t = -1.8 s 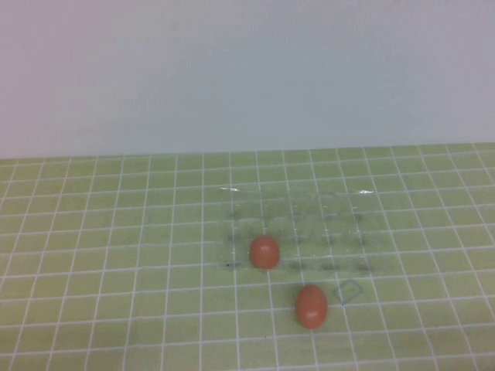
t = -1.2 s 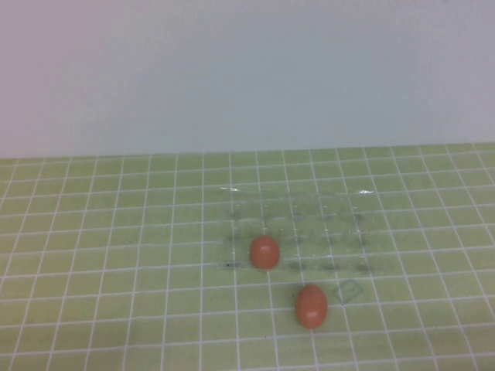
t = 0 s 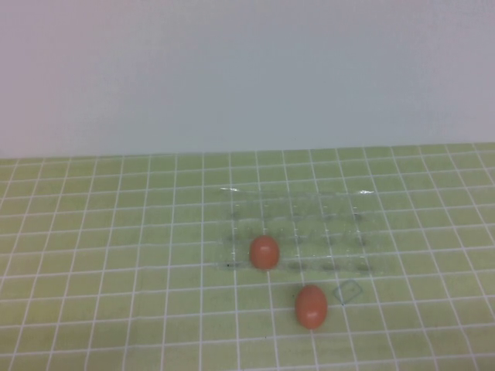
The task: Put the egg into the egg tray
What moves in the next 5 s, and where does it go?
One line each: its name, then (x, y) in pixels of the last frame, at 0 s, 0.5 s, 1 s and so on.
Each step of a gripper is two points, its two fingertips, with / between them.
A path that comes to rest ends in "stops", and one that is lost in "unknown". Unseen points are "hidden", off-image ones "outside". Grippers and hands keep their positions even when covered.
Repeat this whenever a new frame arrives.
brown egg: (311, 306) (311, 306) (311, 306) (311, 306) (311, 306) (311, 306) (311, 306) (311, 306) (311, 307) (298, 275) (291, 222)
robot's right gripper: outside outside outside (362, 291)/(362, 291) (291, 286)/(324, 285) (293, 299)/(329, 296) (288, 298)/(323, 294) (288, 297)/(322, 294) (291, 304)/(324, 299) (284, 287)/(310, 282) (275, 202)/(301, 194)

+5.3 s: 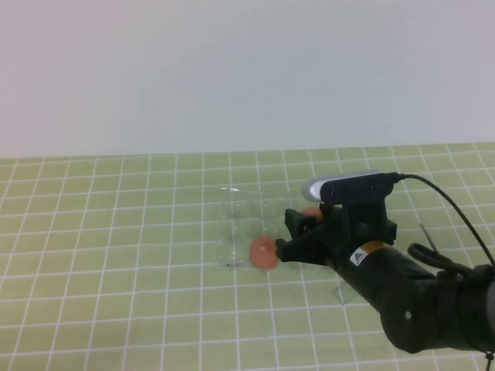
brown egg: (312, 221) (295, 236) (293, 237) (293, 238) (293, 238) (293, 238) (294, 238) (294, 238) (294, 243) hidden (298, 243)
brown egg: (264, 252) (264, 251) (259, 249) (259, 249) (259, 249) (259, 247) (259, 244) (259, 242) (263, 236) stops
clear plastic egg tray: (298, 231) (297, 230) (295, 229) (295, 229) (295, 229) (296, 228) (297, 228) (298, 227) (306, 225) stops
robot's right gripper: (293, 218)/(319, 213) (279, 230)/(303, 225) (276, 234)/(301, 228) (275, 234)/(302, 228) (275, 234)/(302, 228) (277, 232)/(304, 228) (277, 231)/(304, 229) (277, 233)/(305, 229) (275, 238)/(307, 233) (276, 208)/(309, 205) (279, 153)/(312, 148)

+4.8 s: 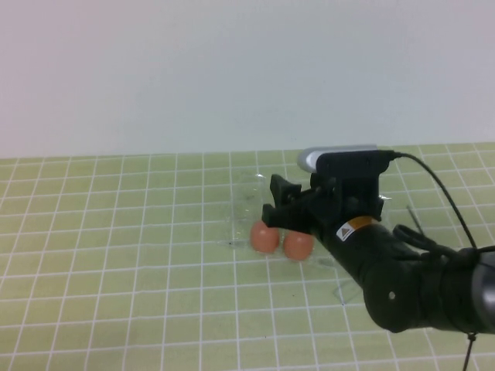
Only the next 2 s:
robot's right gripper: (276, 182)/(311, 179) (305, 112)/(311, 110) (382, 95)/(382, 94) outside outside

